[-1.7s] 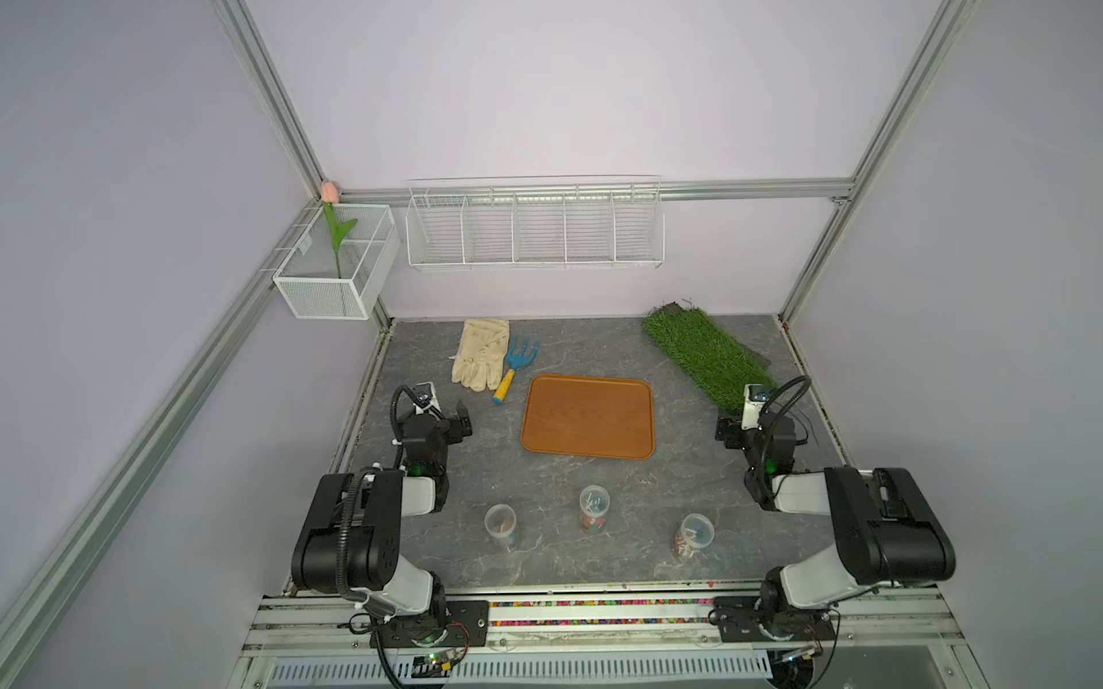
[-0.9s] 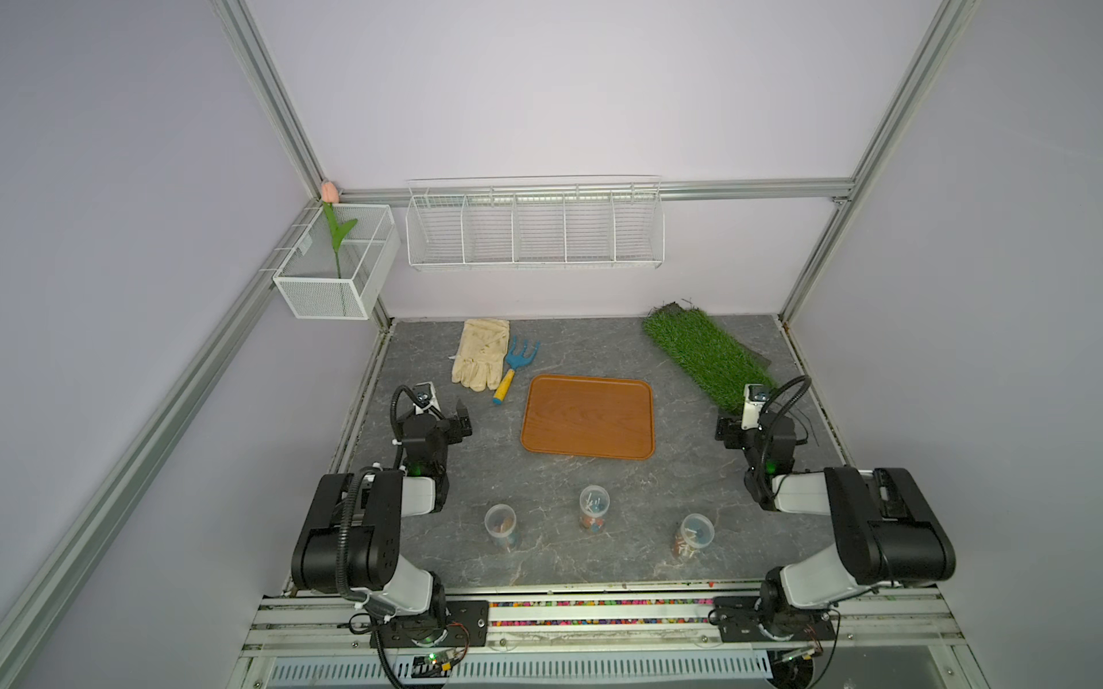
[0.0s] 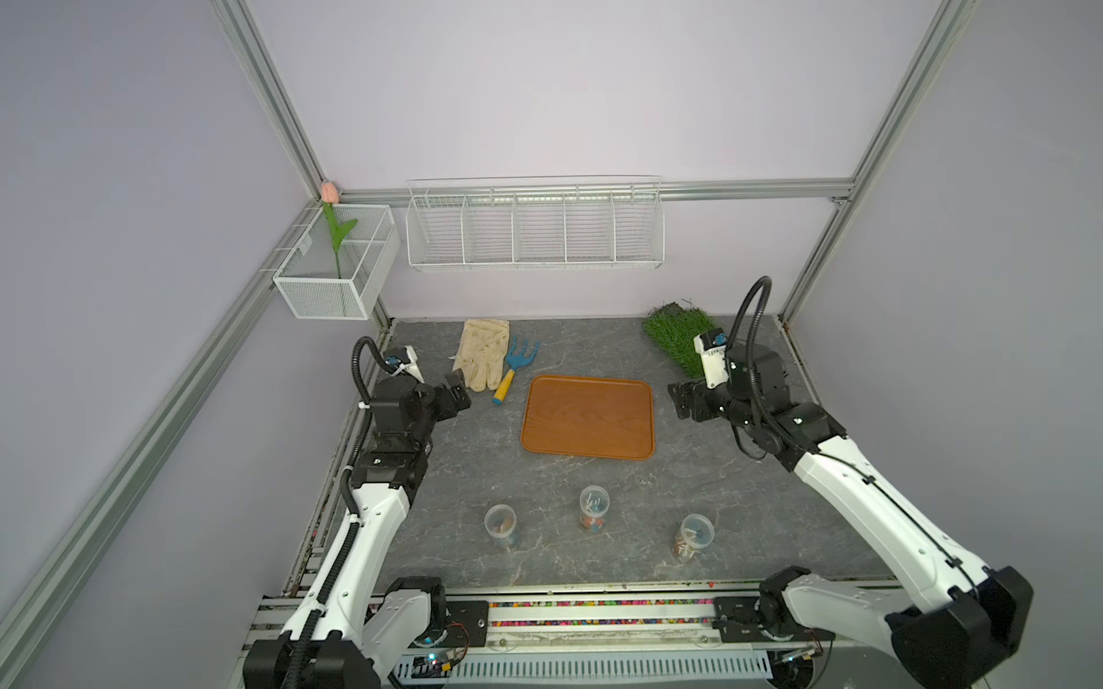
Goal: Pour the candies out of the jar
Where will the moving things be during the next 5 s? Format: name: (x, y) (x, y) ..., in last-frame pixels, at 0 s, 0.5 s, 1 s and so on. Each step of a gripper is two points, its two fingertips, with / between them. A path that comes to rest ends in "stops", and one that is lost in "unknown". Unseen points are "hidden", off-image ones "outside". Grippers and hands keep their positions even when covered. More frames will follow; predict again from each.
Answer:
clear lidded jar of candies: (693, 536) (693, 536) (693, 536) (693, 536) (693, 536) (683, 508) (672, 475) (651, 442) (615, 417) stops
robot's left gripper: (416, 387)/(462, 374) (442, 408)/(486, 399) (447, 414)/(490, 404) (456, 417)/(497, 406) (459, 420)/(500, 409) (460, 419)/(500, 408) (461, 420)/(501, 409) (478, 387)/(521, 391) (563, 399)/(596, 441) (601, 407)/(621, 446) (614, 418)/(627, 447)
robot's right gripper: (672, 386)/(711, 378) (670, 435)/(709, 426) (673, 449)/(712, 440) (668, 477)/(708, 465) (665, 521)/(710, 505) (674, 527)/(702, 519) (674, 519)/(698, 510) (645, 411)/(667, 403) (621, 403)/(637, 391) (623, 410)/(637, 397) (620, 414)/(637, 397)

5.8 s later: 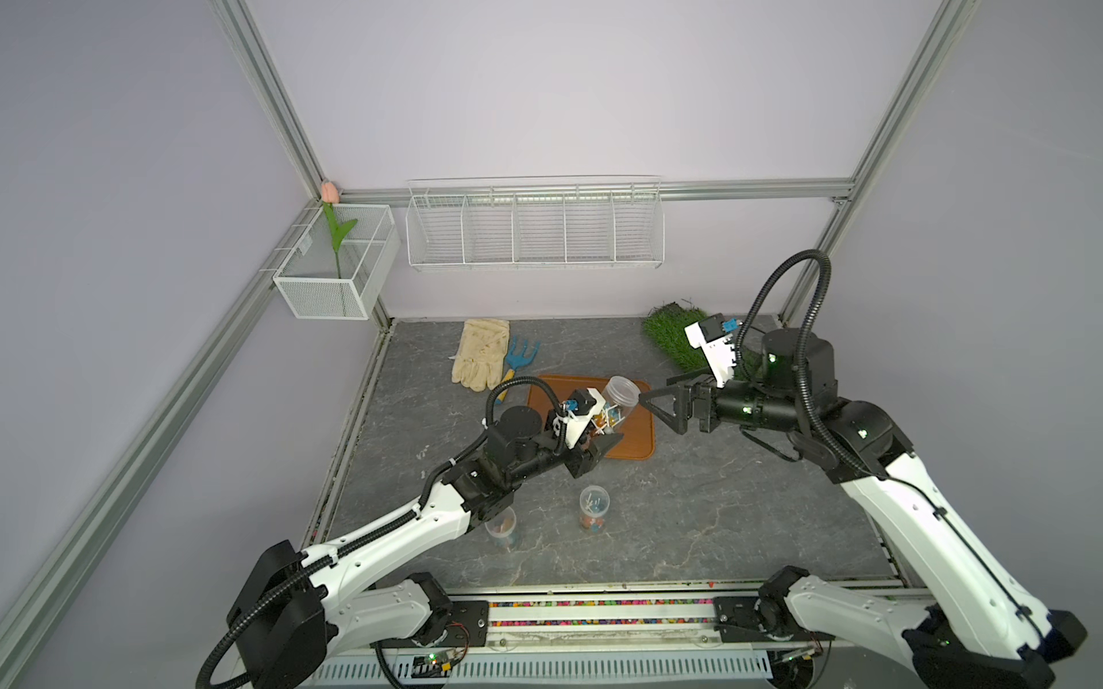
robot's left gripper: (603, 412)/(621, 436) (604, 411)/(623, 435) (608, 413)/(627, 437) (609, 413)/(628, 436) (619, 412)/(636, 436) (621, 415)/(638, 441) (619, 413)/(637, 437) (619, 413)/(637, 437) (620, 413)/(638, 438) (624, 409)/(641, 434) (630, 411)/(646, 438)
robot's right gripper: (642, 396)/(670, 382) (626, 394)/(654, 382) (616, 382)/(639, 375) (614, 383)/(631, 378) (621, 385)/(630, 371) (622, 395)/(628, 362) (629, 388)/(654, 367) (623, 390)/(647, 375) (624, 388)/(640, 379) (629, 387)/(640, 373) (630, 406)/(636, 366)

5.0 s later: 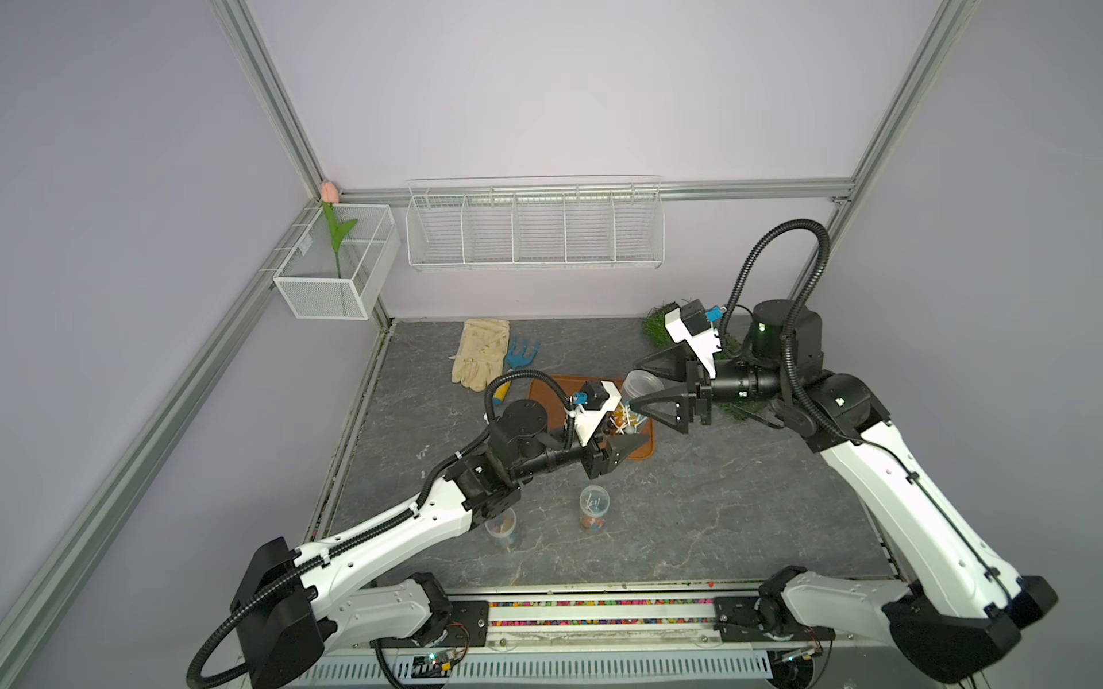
robot's right gripper: (630, 406)/(636, 366) (650, 386)/(667, 355) (639, 396)/(661, 374) (631, 401)/(653, 379) (630, 401)/(653, 382) (627, 396)/(649, 382) (626, 390)/(641, 380) (631, 403)/(638, 382) (638, 417)/(644, 371) (634, 402)/(655, 374) (629, 398)/(646, 383)

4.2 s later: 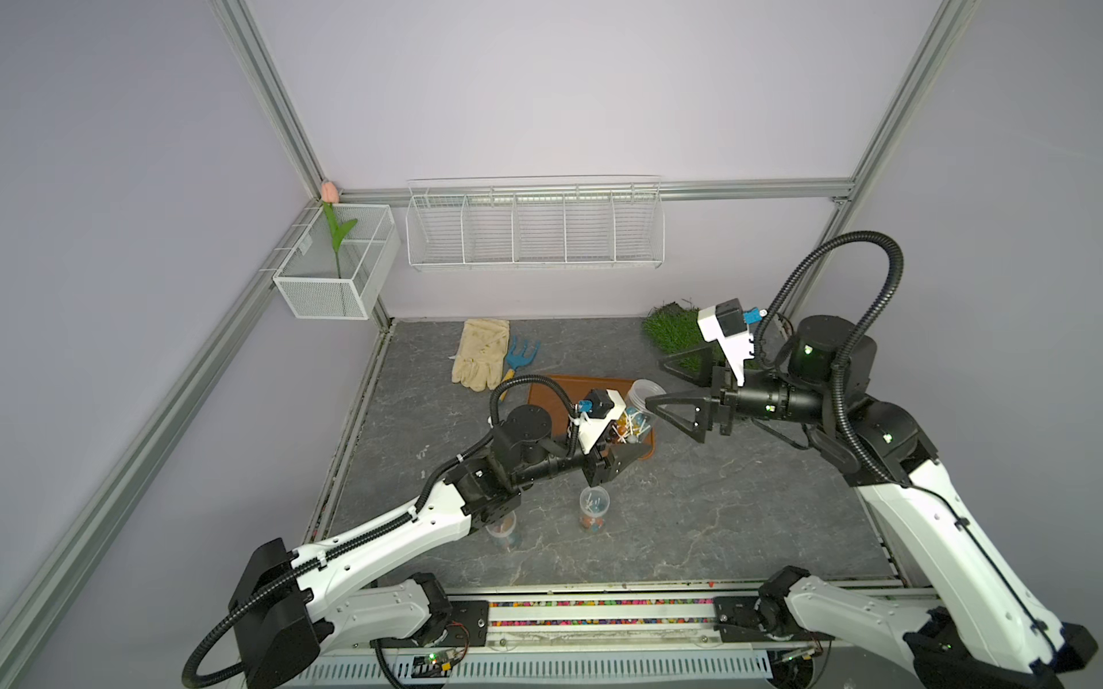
robot's right gripper: (647, 402)/(660, 364) (628, 402)/(651, 378) (630, 397)/(646, 383) (634, 407)/(639, 384) (643, 419)/(650, 371) (648, 403)/(669, 373) (644, 399)/(665, 375) (629, 402)/(649, 379) (624, 403)/(643, 384) stops

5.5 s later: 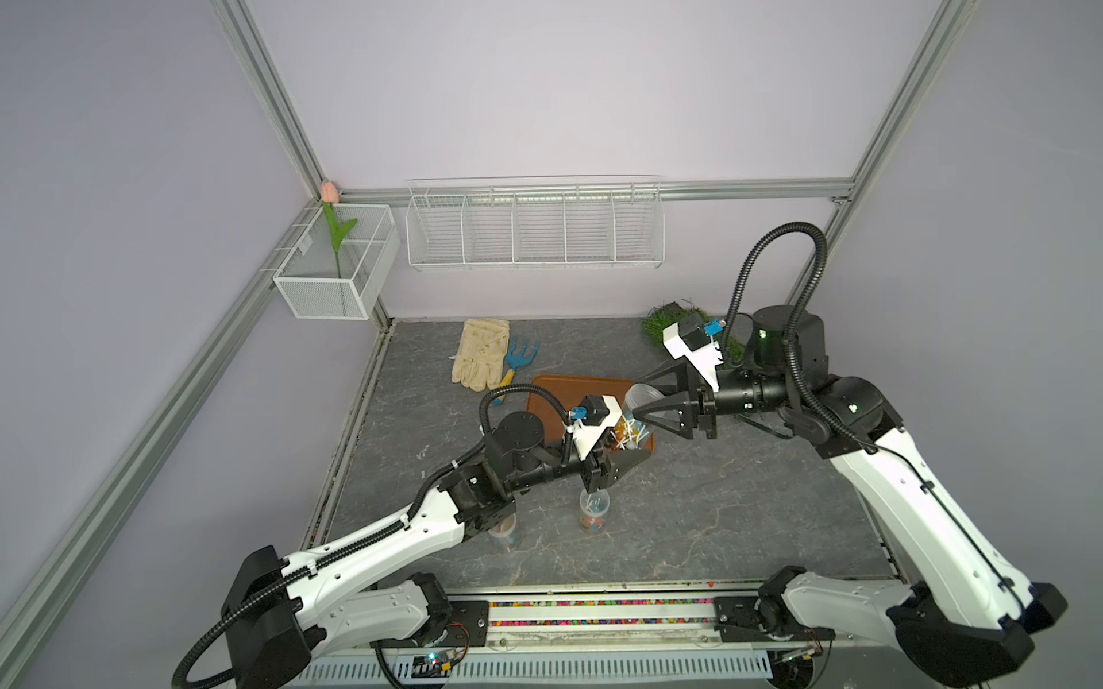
robot's right gripper: (633, 414)/(636, 387) (642, 411)/(654, 369) (628, 406)/(649, 380) (629, 398)/(643, 383) (634, 410)/(639, 384) (634, 418)/(636, 389) (640, 421)/(651, 373) (625, 405)/(649, 372) (623, 398)/(639, 380) stops

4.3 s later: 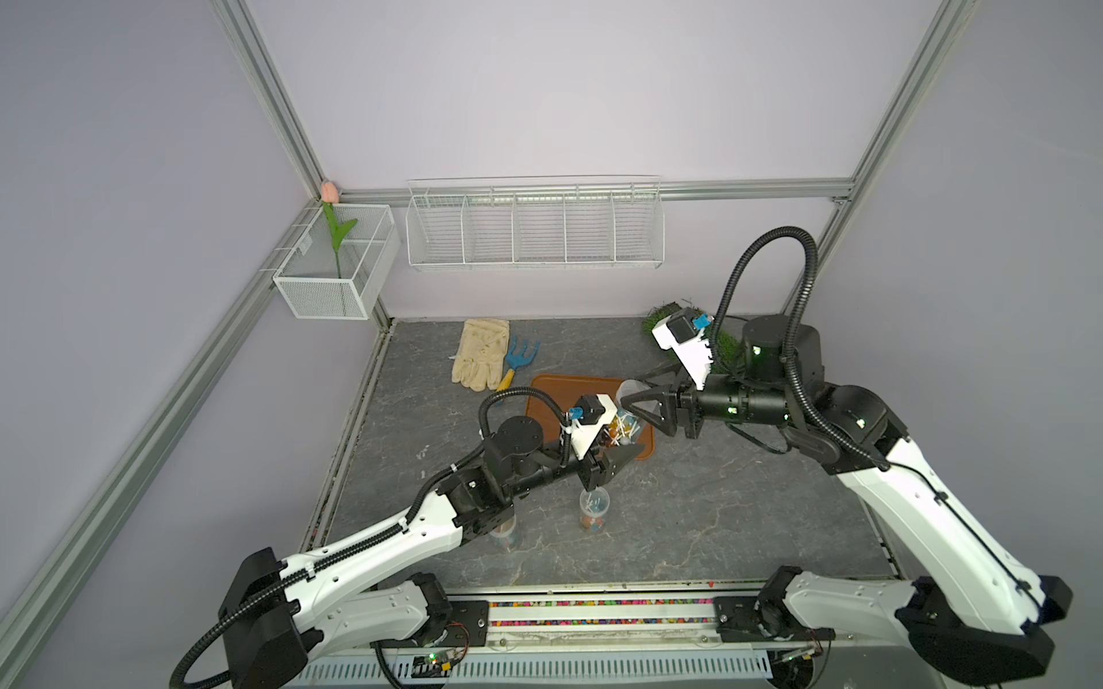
robot's right gripper: (623, 400)/(637, 381) (630, 414)/(633, 385) (639, 425)/(646, 374) (633, 410)/(657, 373) (626, 407)/(648, 379) (628, 403)/(643, 381) (636, 414)/(641, 385) (636, 420)/(639, 387) (636, 432)/(638, 381) (643, 405)/(662, 361) (622, 404)/(650, 374)

